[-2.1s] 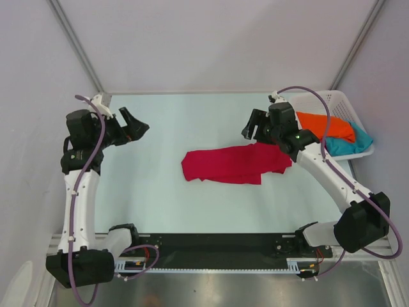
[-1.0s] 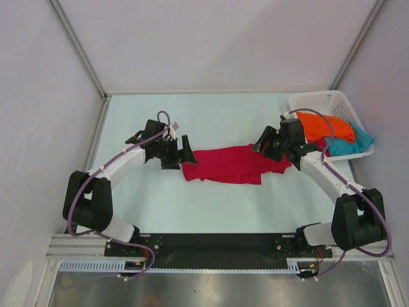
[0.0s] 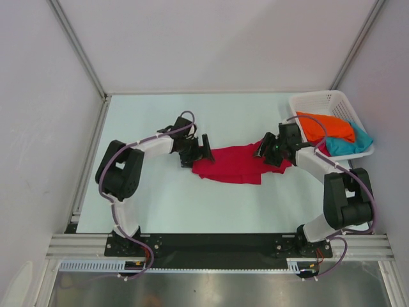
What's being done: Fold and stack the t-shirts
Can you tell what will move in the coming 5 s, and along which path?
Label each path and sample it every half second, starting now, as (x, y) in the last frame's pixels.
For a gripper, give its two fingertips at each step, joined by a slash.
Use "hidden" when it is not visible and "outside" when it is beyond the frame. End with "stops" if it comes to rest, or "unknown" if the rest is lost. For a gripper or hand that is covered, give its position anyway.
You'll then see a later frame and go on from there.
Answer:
red t-shirt: (240, 163) (259, 158) (268, 147) (281, 132) (290, 135) (277, 132) (264, 128) (251, 130) (228, 144) (223, 149) (224, 148)
robot's left gripper: (198, 167)/(214, 161) (246, 159)/(246, 159) (273, 129)/(273, 129) (301, 116)/(301, 116) (309, 125)/(309, 125) (300, 116)/(300, 116) (278, 107)/(278, 107) (256, 95)/(256, 95) (204, 113)/(204, 113) (192, 130)/(192, 130) (188, 134)/(188, 134)
robot's right gripper: (253, 156)/(263, 161) (254, 158)/(263, 164) (259, 149)/(269, 154) (285, 134)/(298, 141) (294, 135)/(307, 143) (291, 135)/(304, 142) (273, 138)/(286, 144) (257, 145)/(271, 150) (244, 150)/(258, 153) (222, 162)/(237, 163) (216, 152)/(228, 152)

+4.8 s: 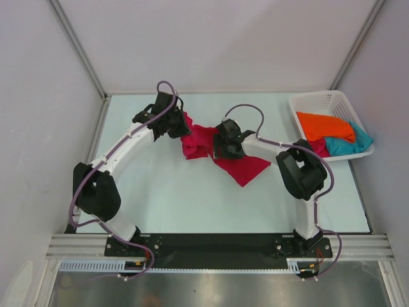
red t-shirt: (224, 150) (224, 146) (256, 133) (307, 128) (305, 141) (296, 144) (299, 141) (301, 139) (302, 139) (303, 123) (318, 115)
robot's left gripper: (190, 133)/(190, 133) (191, 137)/(191, 137) (241, 131)/(241, 131) (300, 141)/(300, 141) (288, 159)/(294, 149) (262, 148)/(271, 140) (232, 141)/(243, 133) (227, 143)/(238, 137) (222, 139)/(232, 132) stops
robot's right gripper: (216, 157)/(231, 157) (226, 147)/(226, 147) (268, 123)/(268, 123) (336, 89)/(336, 89) (331, 105)/(338, 108) (310, 92)/(327, 99) (259, 140)/(274, 140) (257, 150)/(274, 149) (274, 145)/(274, 145) (312, 108)/(312, 108) (362, 77)/(362, 77)

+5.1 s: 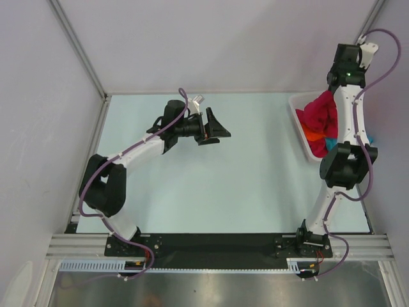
red t-shirt: (321, 114) (317, 114) (317, 114) (307, 113) (296, 112) (286, 111) (265, 110) (242, 109) (238, 107) stops
orange t-shirt: (325, 127) (325, 127) (325, 127) (314, 128) (303, 129) (292, 130) (271, 132) (248, 134) stops
white laundry basket: (330, 125) (330, 125) (330, 125) (319, 126) (307, 127) (296, 128) (274, 130) (250, 132) stops
teal t-shirt: (349, 141) (349, 141) (349, 141) (335, 142) (320, 143) (306, 144) (283, 145) (258, 146) stops
robot's left gripper: (220, 141)/(230, 135) (221, 142)/(231, 137) (221, 142)/(231, 137) (219, 144)/(229, 139) (218, 144)/(229, 140) (217, 144)/(228, 140) (207, 139)/(219, 135) (203, 141)/(215, 137) (202, 141)/(215, 137) (204, 143)/(217, 139) (204, 143)/(217, 139)
robot's right gripper: (354, 86)/(354, 86) (330, 103)/(346, 109) (321, 120)/(340, 129) (308, 134)/(326, 142) (299, 130)/(315, 137) (273, 131)/(288, 136) (227, 140)/(240, 142) (218, 122)/(233, 122) (229, 127)/(246, 127) (239, 142)/(254, 142) (239, 145)/(254, 145)

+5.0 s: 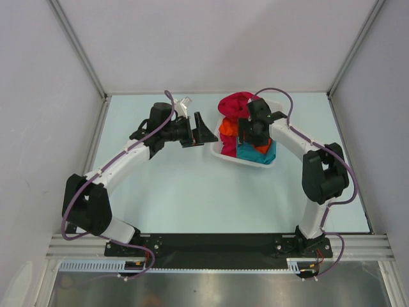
red t-shirt: (238, 107) (238, 107) (238, 107) (238, 107) (242, 107) (240, 105) (239, 104) (238, 106) (238, 107) (242, 114) (247, 118)
orange t-shirt: (246, 134) (246, 134) (246, 134) (243, 131) (225, 99) (201, 130) (184, 154) (184, 158) (183, 161) stops
robot's left gripper: (204, 143)/(217, 139) (205, 143)/(218, 139) (205, 143)/(218, 139) (205, 143)/(218, 140) (204, 144)/(218, 140) (180, 139)/(196, 133) (149, 137)/(164, 125) (148, 139)/(163, 127) (150, 140)/(165, 128) stops
robot's right gripper: (239, 145)/(254, 146) (243, 136)/(259, 136) (250, 143)/(266, 143) (256, 136)/(256, 136) (243, 89)/(243, 89) (224, 116)/(224, 116) (196, 143)/(197, 143) (198, 112)/(212, 110) (227, 102)/(241, 102) (237, 123)/(237, 123) (250, 124)/(250, 124)

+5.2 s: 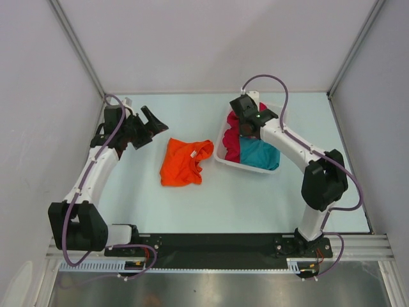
red t-shirt: (249, 120) (249, 121) (248, 121) (250, 122) (253, 120) (285, 118) (315, 122) (326, 125) (328, 126) stops
white laundry basket: (251, 136) (251, 136) (251, 136) (252, 136) (254, 135) (286, 132) (317, 134) (329, 137) (332, 138) (335, 138) (337, 138)
teal t-shirt: (259, 152) (259, 152) (259, 152) (260, 152) (263, 151) (296, 146) (330, 150) (344, 153) (349, 155) (353, 155) (355, 154)
robot's right gripper: (249, 130)/(249, 130) (253, 132)/(253, 132) (231, 109)/(237, 108) (212, 123)/(217, 122) (211, 142)/(213, 142) (249, 133)/(250, 133) (280, 139)/(280, 139) (296, 140)/(297, 141) (302, 147)/(303, 147) (296, 149)/(297, 151) (303, 152)/(304, 153)

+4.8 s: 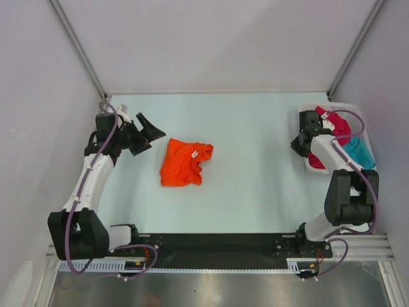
orange t-shirt: (184, 162) (184, 162) (184, 162) (184, 162) (184, 162) (184, 162) (183, 163) (212, 145) (242, 129) (218, 128) (230, 136)
robot's left gripper: (151, 145)/(164, 134) (152, 146)/(165, 134) (171, 157)/(187, 150) (175, 156)/(193, 150) (167, 153)/(185, 146) (164, 152)/(182, 144) (163, 152)/(180, 143) (161, 151)/(179, 142) (165, 153)/(182, 144) (176, 158)/(193, 151) (177, 158)/(194, 151)
robot's right gripper: (297, 150)/(298, 152) (304, 149)/(305, 151) (245, 139)/(250, 141) (205, 153)/(210, 153) (196, 156)/(202, 156) (193, 165)/(198, 165) (194, 161)/(194, 161) (214, 103)/(214, 103) (222, 82)/(222, 82) (216, 79)/(216, 79) (227, 90)/(227, 90)

